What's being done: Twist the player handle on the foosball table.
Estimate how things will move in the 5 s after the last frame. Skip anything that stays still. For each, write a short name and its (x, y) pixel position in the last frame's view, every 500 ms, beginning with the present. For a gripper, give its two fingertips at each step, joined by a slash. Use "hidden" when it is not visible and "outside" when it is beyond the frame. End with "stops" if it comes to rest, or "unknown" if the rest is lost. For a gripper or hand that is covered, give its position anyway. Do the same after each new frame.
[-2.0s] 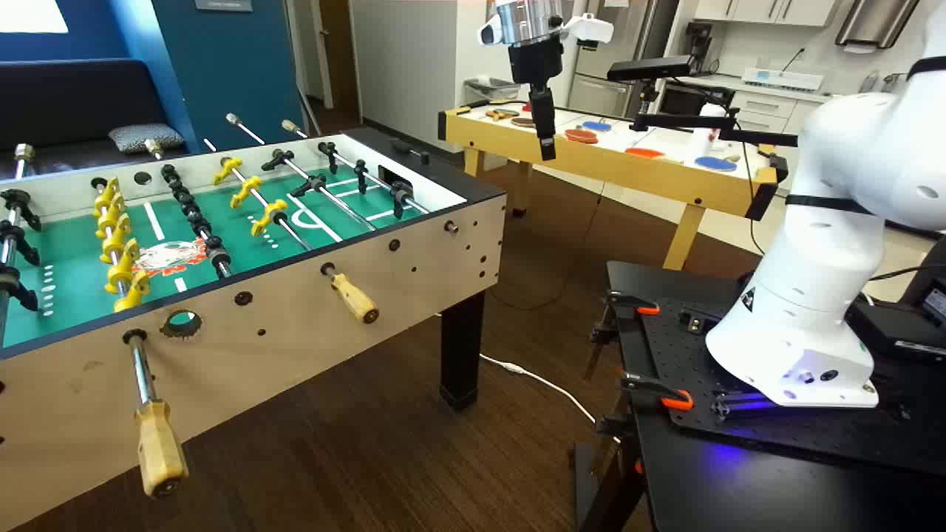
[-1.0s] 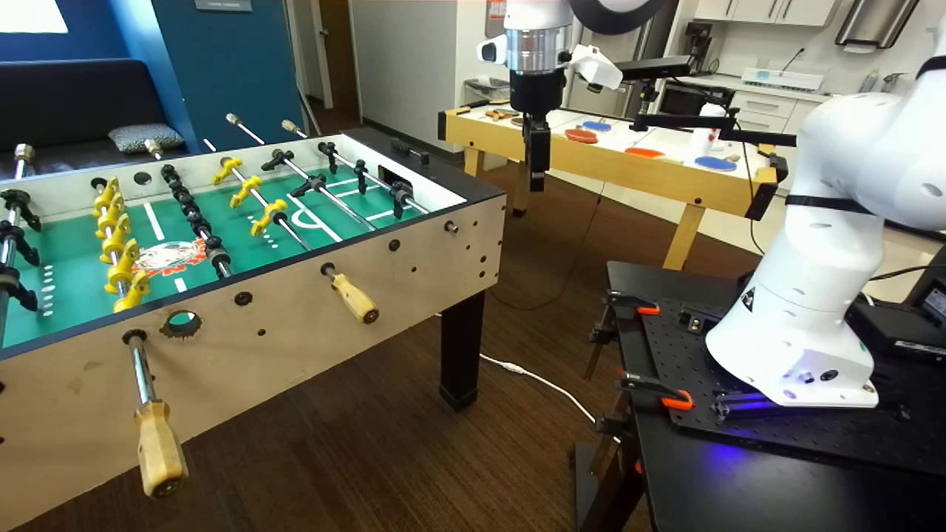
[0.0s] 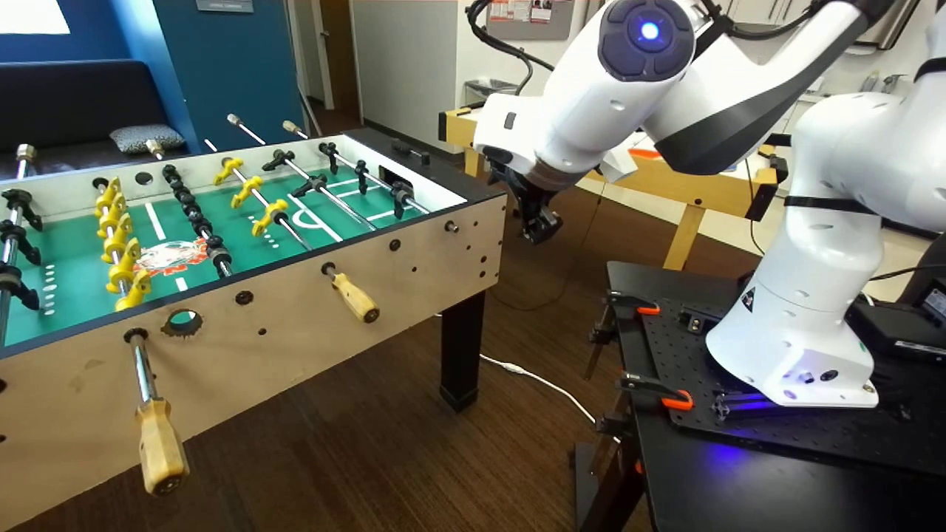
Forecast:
gripper: (491, 185)/(519, 233) (488, 182)/(518, 229) (462, 201)/(502, 240) (425, 246)/(469, 262) (405, 288)/(447, 278) (404, 298)/(444, 280) (396, 325)/(435, 288) (380, 334)/(408, 288) (373, 341)/(393, 293) (381, 339)/(397, 293) (377, 327)/(390, 284)

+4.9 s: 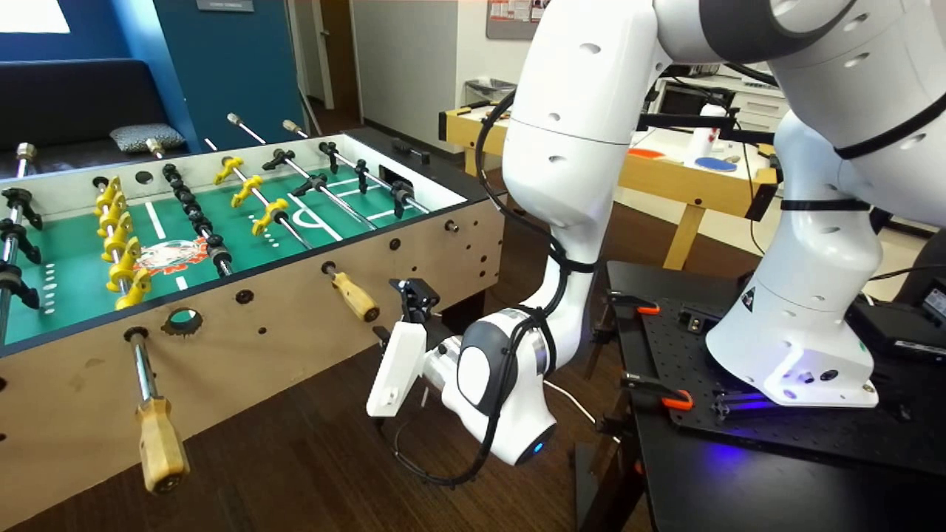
gripper: (380, 329)/(394, 286) (369, 325)/(381, 282) (364, 324)/(375, 285) (361, 316)/(366, 297) (360, 316)/(368, 297) (357, 315)/(370, 298) (354, 314)/(372, 299) stops

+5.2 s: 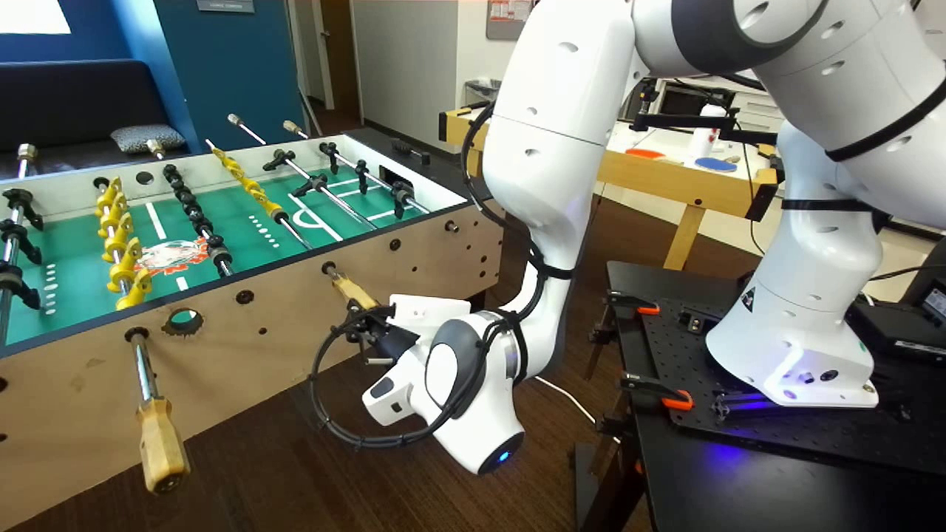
gripper: (353, 306)/(372, 307) (354, 304)/(371, 309) (354, 304)/(370, 310) (356, 300)/(368, 312) (359, 298)/(365, 314) (363, 296)/(363, 315) (366, 296)/(360, 316) (367, 296)/(358, 316) (369, 297)/(358, 316) (385, 314)/(365, 353) (391, 316)/(364, 361)

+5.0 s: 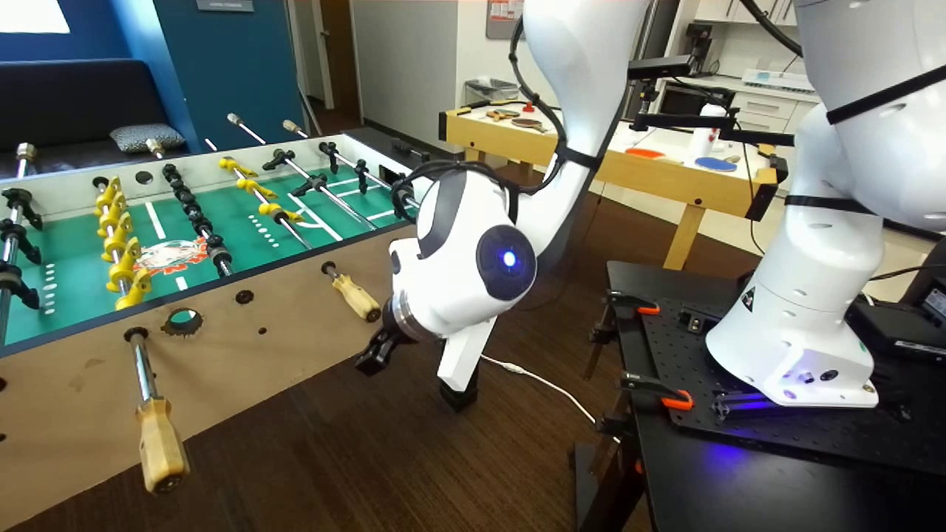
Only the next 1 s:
gripper: (391, 316)/(364, 361) (390, 286)/(350, 320) (382, 249)/(336, 276)

